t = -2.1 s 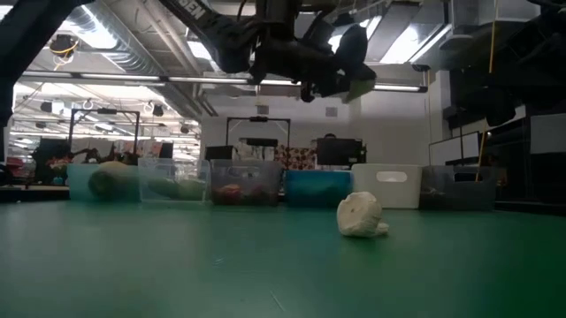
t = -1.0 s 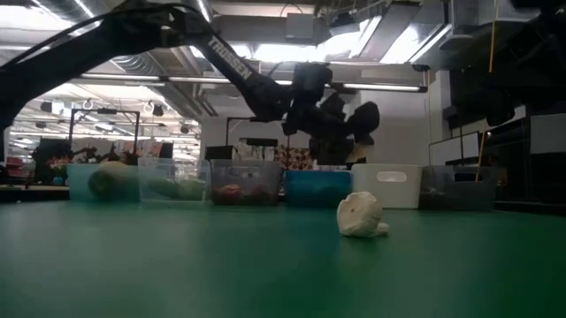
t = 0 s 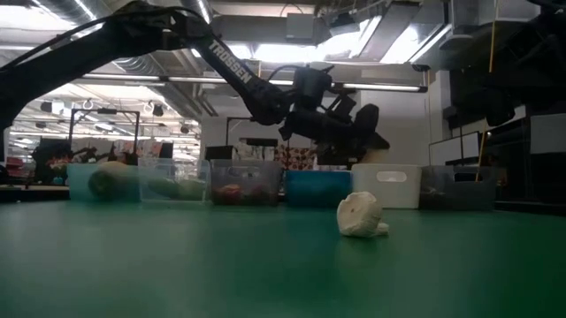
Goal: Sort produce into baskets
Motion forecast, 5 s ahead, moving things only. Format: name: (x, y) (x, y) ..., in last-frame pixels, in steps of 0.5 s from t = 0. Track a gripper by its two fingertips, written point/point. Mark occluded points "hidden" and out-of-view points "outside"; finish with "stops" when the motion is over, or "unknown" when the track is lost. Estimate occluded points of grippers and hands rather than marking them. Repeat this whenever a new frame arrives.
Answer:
white mushroom: (361, 216) (361, 216) (361, 216) (361, 216) (361, 216) (354, 215) (344, 213) (333, 211) stops
robot's left gripper: (379, 150)/(389, 145) (384, 149)/(393, 143) (377, 141)/(391, 132) (396, 106)/(403, 88) (383, 38)/outside (380, 103)/(387, 73) (354, 168)/(360, 158) (364, 209)/(377, 205) (359, 215)/(372, 213) (345, 227)/(360, 226) (343, 233)/(354, 239)

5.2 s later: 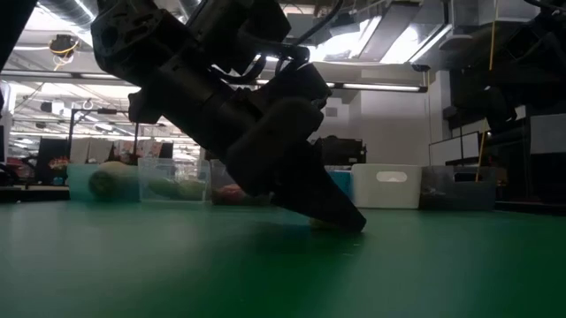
white mushroom: (332, 214) hidden hidden hidden (391, 180) hidden hidden hidden hidden hidden hidden
robot's left gripper: (345, 232)/(353, 237) (379, 157)/(390, 152) (373, 115)/(383, 111) (389, 133)/(399, 129) (379, 140)/(397, 133) (392, 88)/(412, 70) outside (185, 25)/outside (142, 47)/(125, 9) (125, 64)/(102, 26) (118, 62)/(88, 27)
robot's right gripper: (486, 72)/(463, 98) (486, 72)/(463, 98) (486, 72)/(463, 98) (485, 72)/(462, 98) (486, 73)/(463, 98) (486, 66)/(463, 95) (505, 13)/(470, 50) outside/(466, 33) (490, 13)/(465, 44) (480, 46)/(459, 73) (496, 46)/(464, 72)

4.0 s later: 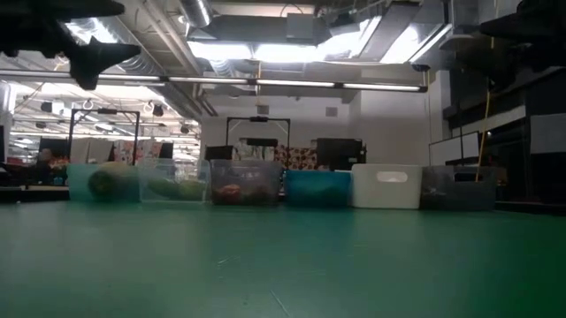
robot's left gripper: (142, 47)/(125, 9) (125, 64)/(102, 26) (118, 62)/(88, 27) (85, 22)/outside outside (111, 20)/outside (119, 38)/(61, 11) (122, 50)/(68, 18) stops
robot's right gripper: (490, 13)/(465, 44) (480, 46)/(459, 73) (496, 46)/(464, 72) (496, 48)/(464, 68) (501, 38)/(466, 66) (471, 56)/(451, 79) (474, 65)/(450, 89) stops

